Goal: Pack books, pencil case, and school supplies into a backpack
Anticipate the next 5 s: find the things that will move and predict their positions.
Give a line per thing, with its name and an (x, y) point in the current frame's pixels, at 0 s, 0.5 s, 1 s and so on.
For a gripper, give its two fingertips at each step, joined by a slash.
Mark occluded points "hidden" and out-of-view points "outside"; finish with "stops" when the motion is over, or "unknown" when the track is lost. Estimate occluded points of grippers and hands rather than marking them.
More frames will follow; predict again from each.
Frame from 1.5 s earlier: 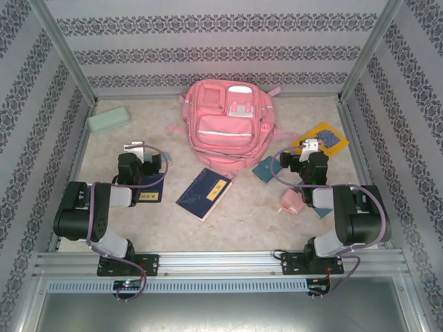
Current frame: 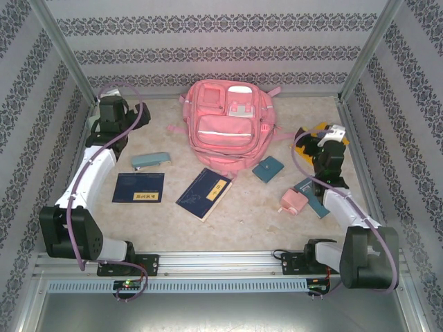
pink backpack: (229, 125) (229, 125) (229, 125) (228, 123) (223, 126) (219, 129) (220, 127) (220, 127) (219, 125) stops
thick navy book with yellow label: (204, 194) (204, 194) (204, 194) (203, 195) (199, 198) (191, 202) stops
robot's left gripper: (122, 116)/(146, 107) (181, 149)/(198, 140) (202, 166)/(216, 158) (211, 160)/(217, 157) (196, 156)/(197, 156) (179, 142)/(179, 142) (178, 130)/(190, 126) (193, 149)/(208, 146) (221, 170)/(231, 171) (235, 171)/(242, 172) (237, 170)/(243, 169)
robot's right gripper: (305, 127)/(329, 134) (277, 106)/(297, 114) (266, 107)/(281, 114) (268, 117)/(274, 120) (262, 126)/(262, 126) (252, 150)/(252, 150) (237, 150)/(240, 151) (242, 152)/(250, 159) (244, 151)/(247, 154) (243, 149)/(245, 151) (242, 150)/(244, 151)

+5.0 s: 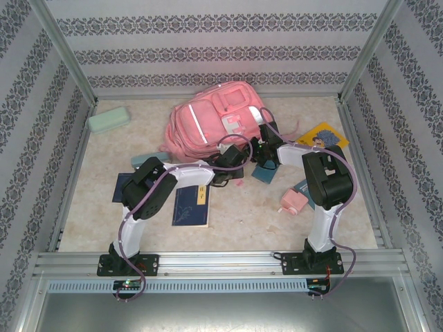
pink backpack: (217, 124) (217, 124) (217, 124) (217, 124) (219, 124) (228, 125) (228, 125) (226, 124) (226, 124) (228, 123) (232, 123)
robot's left gripper: (237, 170)/(243, 170) (236, 168)/(241, 166) (238, 164)/(239, 164) (227, 166)/(228, 166) (215, 168)/(215, 168) (189, 161)/(190, 161) (219, 164)/(228, 162) (233, 171)/(241, 169) (237, 169)/(238, 168) (214, 163)/(215, 162) (187, 152)/(188, 152)
robot's right gripper: (242, 150)/(244, 151) (241, 150)/(242, 151) (241, 150)/(241, 150) (244, 149)/(244, 149) (248, 148)/(248, 149) (257, 145)/(257, 145) (257, 144)/(257, 145) (257, 145)/(257, 145) (257, 145)/(257, 145) (257, 143)/(257, 143) (261, 136)/(261, 137)

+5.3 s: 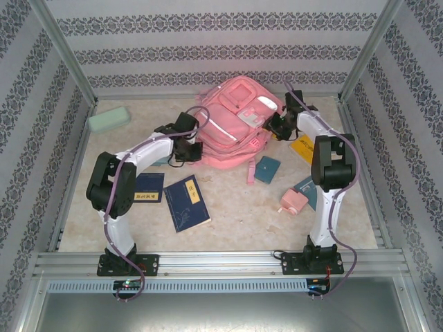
pink backpack: (236, 122) (243, 129) (244, 129) (245, 128) (247, 127) (246, 126) (243, 125) (236, 126) (232, 127) stops
small teal wallet: (267, 169) (271, 174) (271, 174) (271, 174) (271, 174) (271, 174) (271, 174) (273, 174) (278, 175) (281, 175) (283, 176)
robot's left gripper: (202, 158)/(203, 158) (225, 169)/(225, 169) (224, 169)/(225, 169) (223, 170)/(224, 170) (213, 164)/(214, 165) (198, 146)/(198, 146) (197, 140)/(197, 141) (208, 162)/(208, 162) (219, 170)/(219, 170) stops
robot's right gripper: (265, 126)/(271, 131) (263, 130)/(274, 137) (240, 152)/(250, 159) (234, 160)/(242, 169) (240, 160)/(240, 160) (255, 148)/(255, 148) (259, 140)/(259, 140) (267, 123)/(274, 126) (250, 144)/(260, 150) (229, 153)/(238, 161) (229, 156)/(235, 165)

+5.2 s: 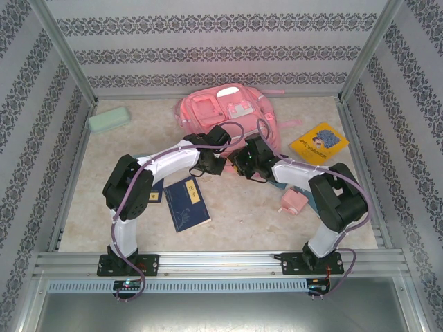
pink backpack: (232, 127) (234, 125) (235, 124) (234, 124) (234, 125) (234, 125) (234, 126) (231, 128) (219, 136) stops
yellow illustrated book: (319, 145) (319, 145) (319, 145) (319, 145) (319, 145) (319, 145) (319, 145) (319, 145) (317, 145) (309, 149) (305, 150)
robot's left gripper: (220, 170)/(220, 171) (214, 162)/(214, 162) (202, 146)/(203, 146) (192, 143)/(208, 144) (190, 152)/(209, 152) (198, 145)/(216, 142) (208, 126)/(225, 124) (206, 133)/(223, 131) (197, 141)/(215, 137) (225, 126)/(243, 123) (262, 138)/(276, 138)
robot's right gripper: (229, 157)/(232, 162) (238, 156)/(238, 156) (242, 154)/(242, 154) (224, 148)/(232, 155) (234, 145)/(246, 150) (258, 138)/(271, 143) (259, 136)/(272, 141) (297, 130)/(310, 139) (297, 130)/(308, 139) (277, 142)/(289, 149) (300, 145)/(312, 154)

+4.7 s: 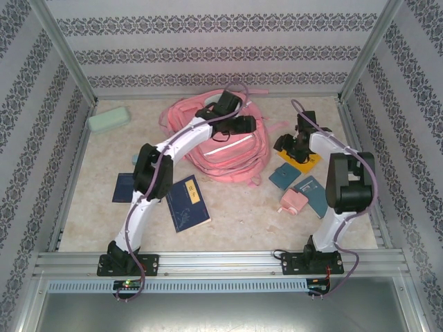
pink backpack: (219, 136) (219, 135) (218, 135) (213, 133) (204, 131) (202, 131) (201, 131) (201, 131) (202, 131) (203, 133) (204, 134)
yellow illustrated book: (305, 151) (305, 150) (302, 147) (297, 143) (296, 141) (294, 141) (288, 144) (281, 147) stops
robot's left gripper: (241, 129)/(257, 127) (273, 141)/(285, 141) (278, 144)/(290, 143) (270, 143)/(283, 143) (255, 142)/(270, 141) (250, 138)/(264, 136) (245, 134)/(260, 131) (254, 134)/(266, 131) (259, 140)/(270, 138) (262, 147)/(274, 147) (263, 150)/(274, 151)
robot's right gripper: (279, 146)/(291, 154) (308, 152)/(319, 162) (306, 151)/(317, 159) (293, 146)/(304, 154) (299, 146)/(309, 152) (279, 130)/(285, 135) (259, 142)/(265, 144) (265, 146)/(273, 150) (288, 144)/(297, 149) (287, 148)/(296, 155) (287, 150)/(297, 157)

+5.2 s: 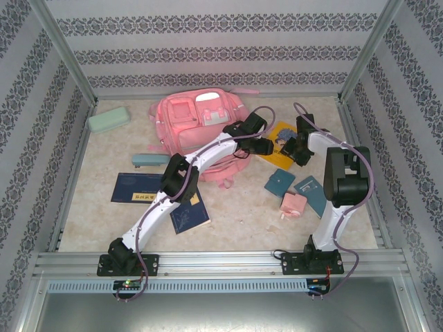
pink backpack: (204, 134) (205, 135) (206, 136) (206, 136) (207, 136) (207, 136) (207, 136) (207, 136) (207, 136) (208, 136) (216, 135)
yellow illustrated book: (281, 146) (280, 146) (281, 145) (282, 144) (280, 123) (279, 115) (276, 118) (273, 124) (271, 130) (272, 133) (280, 133)
robot's left gripper: (262, 151)/(273, 152) (265, 152)/(274, 150) (276, 161)/(282, 157) (276, 161)/(278, 160) (279, 141)/(281, 140) (277, 133)/(279, 131) (256, 136)/(264, 132) (214, 145)/(225, 151) (212, 153)/(222, 163) (217, 158)/(217, 159) (229, 131)/(229, 131)
robot's right gripper: (285, 152)/(294, 158) (284, 151)/(293, 157) (283, 150)/(292, 156) (281, 150)/(291, 157) (283, 131)/(292, 145) (283, 116)/(283, 126) (283, 119)/(283, 122) (278, 124)/(279, 126) (278, 132)/(278, 134) (278, 135)/(279, 137) (289, 136)/(290, 138)

